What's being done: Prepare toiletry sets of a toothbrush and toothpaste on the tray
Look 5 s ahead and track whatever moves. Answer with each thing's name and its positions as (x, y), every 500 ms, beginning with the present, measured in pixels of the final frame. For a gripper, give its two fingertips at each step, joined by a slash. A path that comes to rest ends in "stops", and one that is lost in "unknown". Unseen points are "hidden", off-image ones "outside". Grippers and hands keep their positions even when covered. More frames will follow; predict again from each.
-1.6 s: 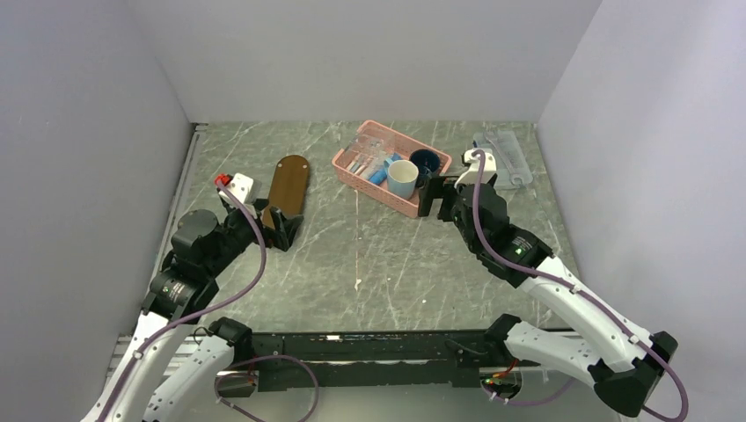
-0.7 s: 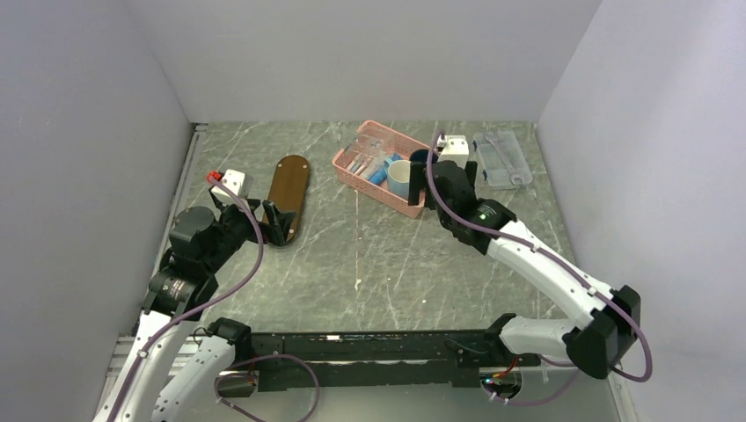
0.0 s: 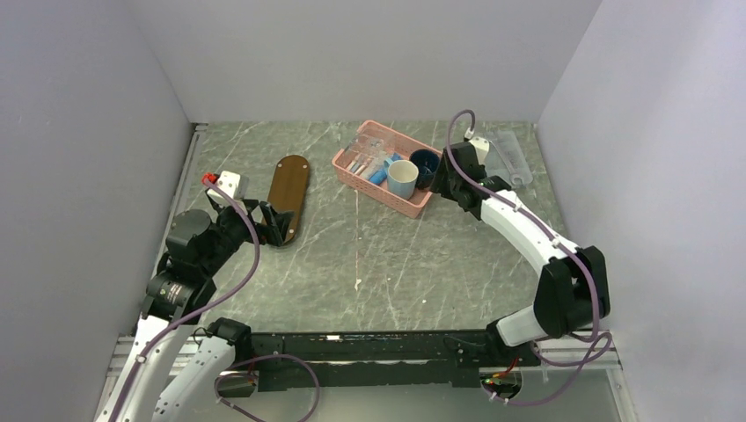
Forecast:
pink plastic basket: (392, 168) (392, 168) (392, 168) (391, 168) (389, 168) (383, 171) (379, 175) stops
dark blue mug: (424, 167) (424, 167) (424, 167) (424, 167) (422, 167) (416, 166) (410, 166) stops
robot's left gripper: (258, 201)/(292, 211) (257, 201)/(292, 212) (257, 201)/(292, 212) (257, 201)/(292, 212) (257, 201)/(292, 212) (257, 201)/(292, 212) (257, 202)/(292, 212) (257, 202)/(292, 212) (255, 201)/(290, 209) (252, 209)/(287, 206) (253, 184)/(286, 175)
robot's right gripper: (437, 184)/(456, 190) (434, 178)/(450, 184) (433, 175)/(446, 181) (434, 179)/(442, 183) (435, 178)/(439, 179) (433, 176)/(437, 177) (425, 173)/(429, 173) (423, 172)/(427, 172) (420, 165)/(438, 164) (434, 169)/(455, 169) (437, 187)/(457, 187)

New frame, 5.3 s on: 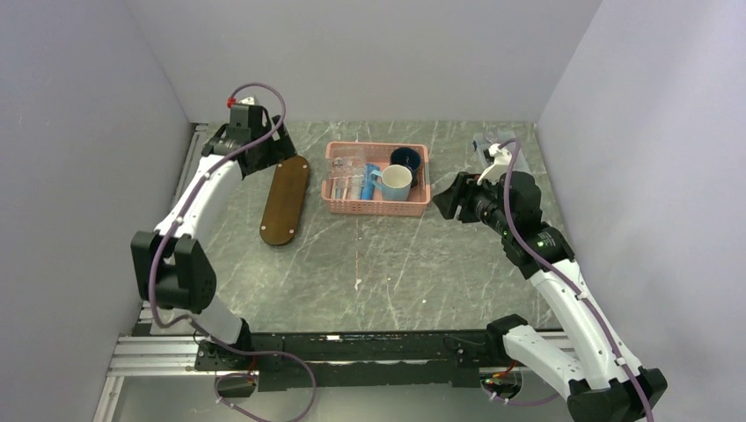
brown oval wooden tray: (286, 199) (286, 199) (286, 199) (286, 199) (287, 200) (291, 204) (304, 223) (319, 250) (335, 265) (339, 271) (340, 274)
robot's left gripper: (261, 166)/(292, 153) (263, 162)/(288, 145) (269, 162)/(290, 143) (277, 164)/(295, 146) (281, 164)/(297, 153) (289, 169)/(303, 162) (302, 180)/(311, 178) (297, 205)/(303, 203) (294, 231)/(298, 229) (286, 253)/(290, 250) (276, 255)/(292, 247)
robot's right gripper: (435, 197)/(454, 197) (430, 202)/(449, 202) (426, 206)/(445, 205) (423, 207)/(442, 207) (421, 210)/(439, 209) (421, 213)/(440, 213) (422, 214)/(440, 213) (424, 219)/(443, 219) (410, 251)/(428, 249) (407, 278)/(426, 278) (400, 282)/(418, 285)

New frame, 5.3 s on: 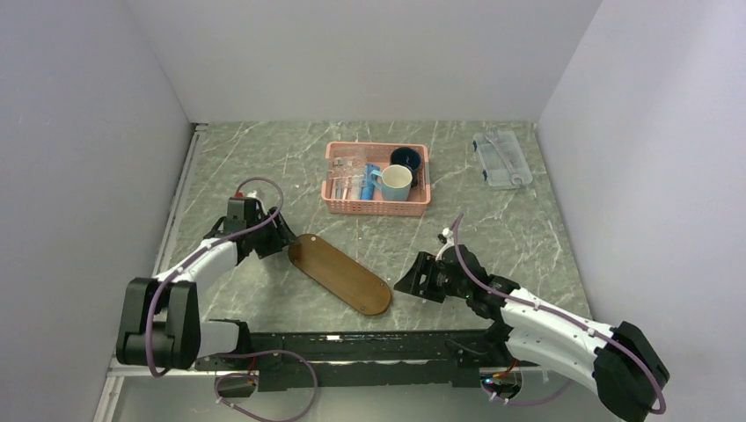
brown oval wooden tray: (340, 274) (341, 274) (342, 275) (345, 275) (353, 273) (361, 272) (366, 274) stops
robot's left gripper: (281, 247)/(297, 239) (292, 241)/(307, 235) (291, 248)/(306, 242) (293, 250)/(306, 246) (299, 260)/(311, 257) (304, 267)/(316, 265) (309, 279)/(321, 278) (301, 279)/(320, 277) (287, 247)/(315, 245) (265, 224)/(301, 227) (257, 230)/(293, 238)
robot's right gripper: (395, 286)/(411, 291) (384, 295)/(397, 300) (386, 297)/(392, 299) (392, 293)/(397, 295) (406, 276)/(412, 278) (411, 273)/(418, 275) (418, 265)/(425, 266) (417, 262)/(429, 264) (419, 229)/(436, 230) (404, 186)/(426, 186) (380, 171)/(402, 170)

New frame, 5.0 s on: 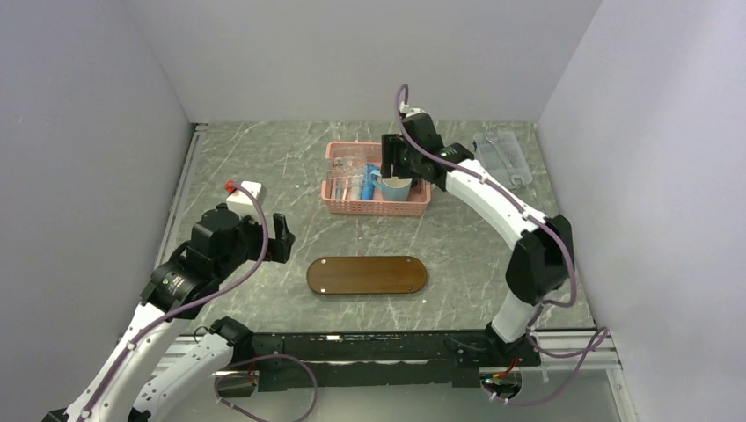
light blue mug: (394, 182) (394, 182) (394, 182) (395, 182) (395, 181) (381, 176) (365, 207) (342, 250) (327, 262) (324, 265) (322, 266)
robot's left gripper: (257, 229)/(293, 236) (261, 233)/(296, 243) (261, 234)/(296, 244) (261, 234)/(296, 244) (259, 234)/(294, 243) (252, 232)/(288, 240) (236, 232)/(275, 236) (210, 238)/(251, 232) (193, 243)/(235, 233) stops
robot's right gripper: (382, 171)/(404, 170) (375, 175)/(393, 173) (380, 183)/(389, 182) (384, 185)/(385, 184) (382, 184)/(384, 184) (371, 172)/(372, 172) (356, 210)/(357, 209) (337, 257)/(338, 256) (323, 274)/(324, 273) (316, 274)/(317, 272) (314, 276)/(315, 275)

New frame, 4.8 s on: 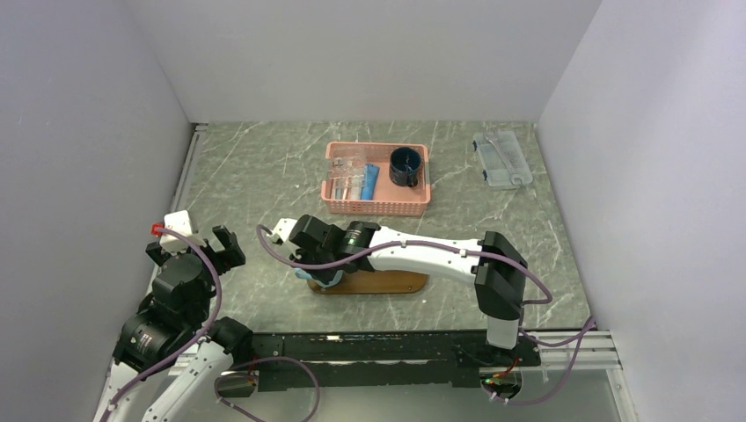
robot's right gripper: (315, 275)/(316, 274) (312, 278)/(314, 274) (305, 279)/(312, 265) (314, 252)/(326, 236) (365, 194)/(381, 185) (382, 169)/(400, 166) (380, 148)/(397, 148) (382, 149)/(398, 151) (387, 152)/(400, 154) (392, 159)/(397, 160) (392, 160)/(394, 161)

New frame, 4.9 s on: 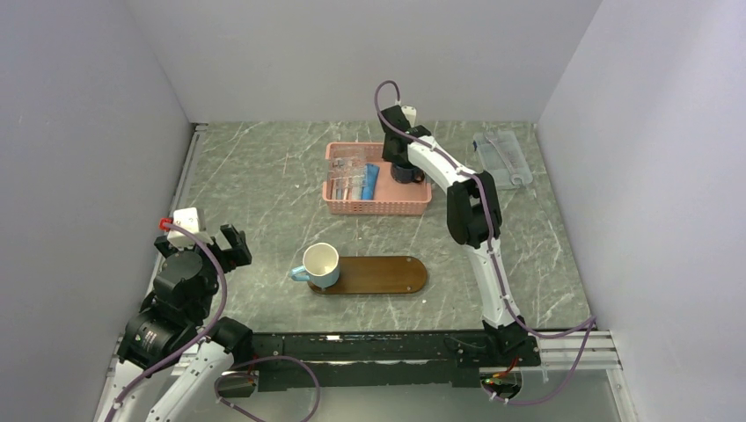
dark blue mug: (406, 166) (403, 174) (399, 186) (395, 199) (402, 238) (409, 259) (409, 267) stops
robot's right gripper: (392, 160)/(395, 160) (388, 164)/(390, 164) (372, 150)/(375, 150) (372, 185)/(375, 184) (386, 237)/(389, 235) (398, 260)/(401, 259) (399, 263)/(402, 262) (393, 264)/(396, 263) stops

